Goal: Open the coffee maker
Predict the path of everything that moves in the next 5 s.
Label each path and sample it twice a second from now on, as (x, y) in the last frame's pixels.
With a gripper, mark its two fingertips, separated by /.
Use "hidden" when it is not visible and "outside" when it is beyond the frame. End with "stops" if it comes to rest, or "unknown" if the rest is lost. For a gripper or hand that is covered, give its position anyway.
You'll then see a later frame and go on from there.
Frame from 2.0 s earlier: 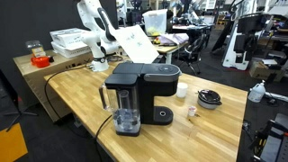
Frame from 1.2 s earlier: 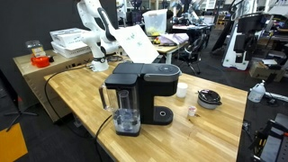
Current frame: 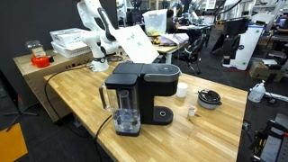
black robot gripper: (226, 64)/(226, 59) (225, 64)/(225, 59) (221, 65)/(221, 60) (209, 67)/(210, 62) (207, 66)/(209, 61) (200, 67)/(201, 62) (194, 68)/(195, 62) (190, 66)/(191, 61) (189, 66)/(190, 61) (190, 68)/(190, 62) (192, 69)/(190, 63)

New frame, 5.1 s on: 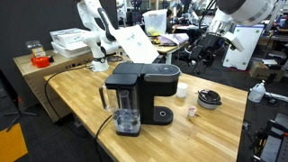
black robot gripper: (192, 69)/(190, 63) (190, 68)/(189, 63) (190, 68)/(188, 64) (189, 70)/(187, 65) (185, 72)/(183, 67) (181, 73)/(180, 70) (179, 74)/(178, 71) (179, 76)/(178, 73) (180, 82)/(178, 79) (180, 76)/(178, 73) (179, 75)/(178, 72)

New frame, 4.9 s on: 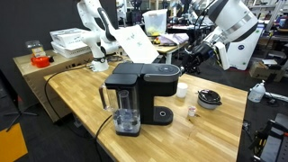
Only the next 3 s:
coffee maker lid with silver handle: (162, 72) (160, 71) (148, 61) stops
black robot gripper: (180, 76)/(178, 72) (179, 74)/(177, 71) (176, 63)/(174, 61) (173, 62)/(172, 60) (181, 70)/(180, 67) (196, 70)/(194, 66) (215, 61)/(213, 58)

